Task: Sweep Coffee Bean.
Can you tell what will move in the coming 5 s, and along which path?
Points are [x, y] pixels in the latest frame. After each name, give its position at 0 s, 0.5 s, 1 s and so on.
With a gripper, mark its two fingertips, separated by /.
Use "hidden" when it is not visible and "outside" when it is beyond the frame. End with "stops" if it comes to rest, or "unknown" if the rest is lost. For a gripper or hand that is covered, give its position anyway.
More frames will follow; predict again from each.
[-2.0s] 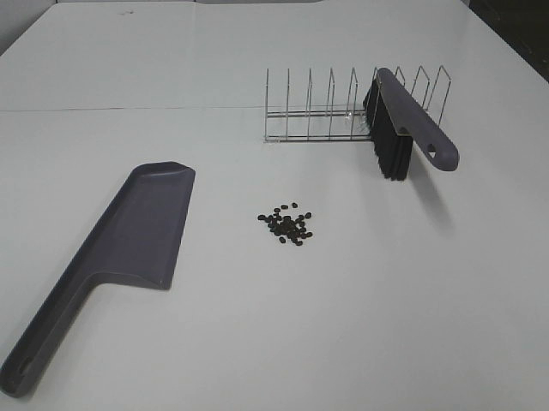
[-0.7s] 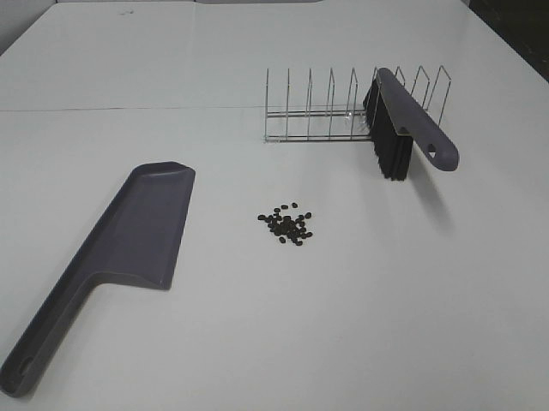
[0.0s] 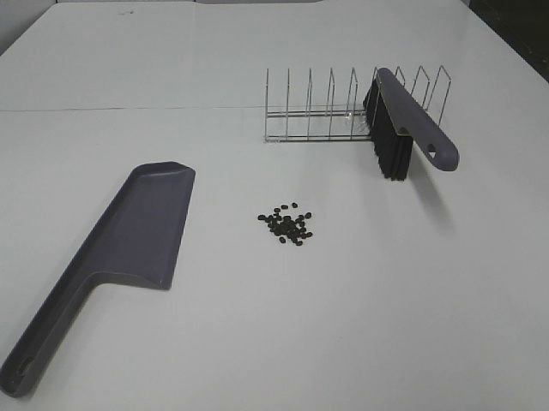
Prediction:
dark grey dustpan: [115, 256] [115, 256] [115, 256] [115, 256] [115, 256] [115, 256] [115, 256] [115, 256] [113, 253] [109, 242] [106, 229]
left gripper: outside outside outside outside outside outside outside [26, 293]/[104, 305] [47, 291]/[94, 299] [49, 282]/[81, 290] [42, 269]/[77, 276]

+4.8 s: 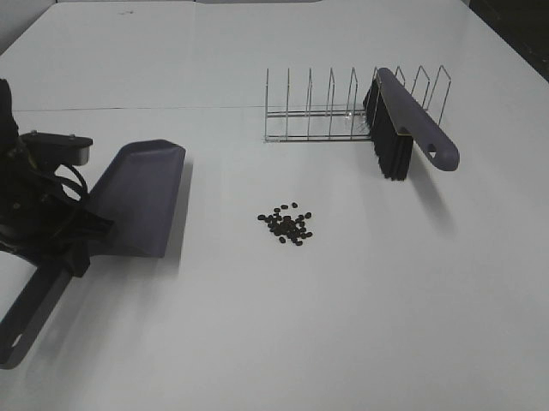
dark grey dustpan: [106, 229] [105, 227] [103, 225] [101, 223] [100, 229] [98, 236] [97, 241] [98, 242] [98, 243] [89, 247] [96, 257]
grey hand brush with black bristles: [403, 125] [403, 125] [403, 125] [403, 125] [401, 125] [398, 124] [395, 124] [395, 124] [404, 126] [425, 107] [458, 99]
left gripper: [44, 270]/[78, 277] [41, 267]/[76, 275] [37, 265]/[73, 272] [34, 263]/[71, 271] [31, 267]/[69, 275] [28, 272]/[67, 281] [26, 277]/[65, 285] [26, 277]/[65, 285] [26, 277]/[65, 285] [16, 286]/[56, 295] [23, 299]/[63, 308]
right gripper: outside outside outside outside outside outside [373, 127]/[421, 129] [383, 126]/[417, 127] [390, 134]/[420, 132] [407, 117]/[441, 114] [441, 111]/[480, 107]

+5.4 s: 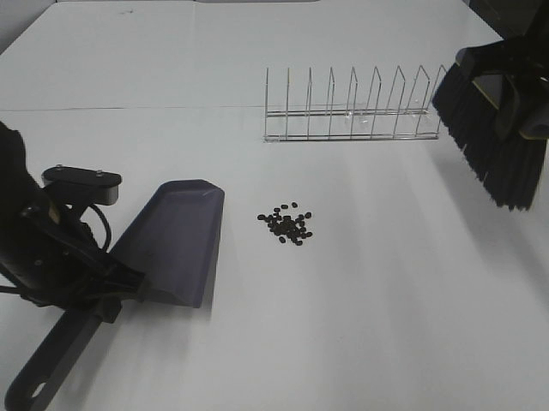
dark grey dustpan: [140, 277] [164, 277] [173, 266] [182, 254] [184, 251] [185, 250] [185, 250] [185, 249] [185, 247] [185, 245] [186, 242]
grey hand brush with black bristles: [510, 125] [517, 138] [490, 171] [451, 190] [387, 216] [346, 201] [306, 187] [283, 173] [331, 159] [367, 152] [344, 175]
pile of coffee beans: [287, 225] [287, 225] [287, 225] [287, 225] [287, 225] [256, 222] [225, 218] [199, 214] [197, 212] [195, 210] [195, 208]
left gripper: [71, 313]/[109, 322] [101, 312]/[131, 322] [109, 298]/[137, 308] [120, 284]/[147, 294] [123, 280]/[149, 290] [123, 279]/[150, 290] [123, 279]/[150, 289] [124, 278]/[151, 288] [125, 278]/[153, 288] [127, 277]/[155, 286] [129, 273]/[157, 281]
right gripper: [502, 140]/[545, 137] [506, 159]/[547, 155] [479, 190]/[515, 184] [437, 204]/[468, 197] [365, 226]/[394, 218] [327, 209]/[356, 202] [290, 192]/[319, 186] [269, 176]/[299, 171] [317, 166]/[346, 159] [352, 163]/[381, 154] [327, 183]/[354, 175]

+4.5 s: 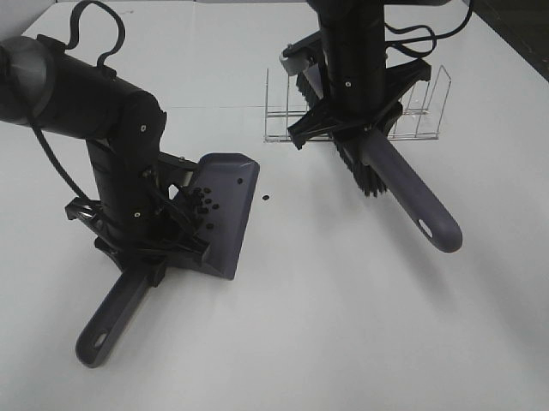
grey hand brush with black bristles: [369, 151] [345, 173] [319, 182] [285, 153] [251, 124] [285, 110] [391, 145] [448, 174] [445, 182] [429, 165] [416, 147]
right gripper: [353, 162]/[383, 152] [328, 182]/[356, 174] [301, 190]/[328, 183] [270, 166]/[298, 158] [238, 142]/[268, 134] [269, 119]/[303, 110] [372, 152]/[408, 142] [428, 182]/[462, 173] [427, 193]/[459, 183] [409, 174]/[439, 167] [399, 154]/[430, 150]

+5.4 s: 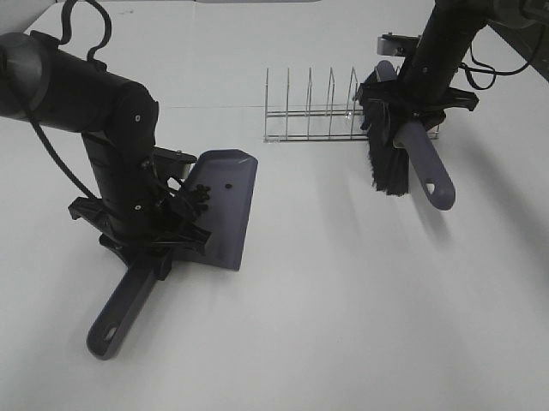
dark grey dustpan: [189, 240] [189, 241] [189, 242] [188, 243] [190, 241] [190, 228] [186, 216] stops
grey hand brush with black bristles: [401, 137] [402, 128] [403, 121] stops
pile of coffee beans: [190, 210] [190, 211] [189, 212] [189, 213] [191, 212] [190, 204] [187, 197] stops
left gripper: [132, 272]/[160, 280] [132, 274]/[161, 281] [132, 275]/[161, 283] [132, 277]/[161, 284] [134, 274]/[163, 282] [137, 262]/[170, 269] [137, 251]/[174, 257] [112, 241]/[164, 248] [75, 190]/[129, 195] outside outside
right gripper: [389, 142]/[419, 139] [389, 133]/[420, 130] [388, 123]/[422, 122] [382, 98]/[427, 108] [385, 75]/[438, 84] [394, 69]/[450, 80] [403, 66]/[461, 78] [425, 62]/[488, 73] [461, 34]/[531, 45] outside outside

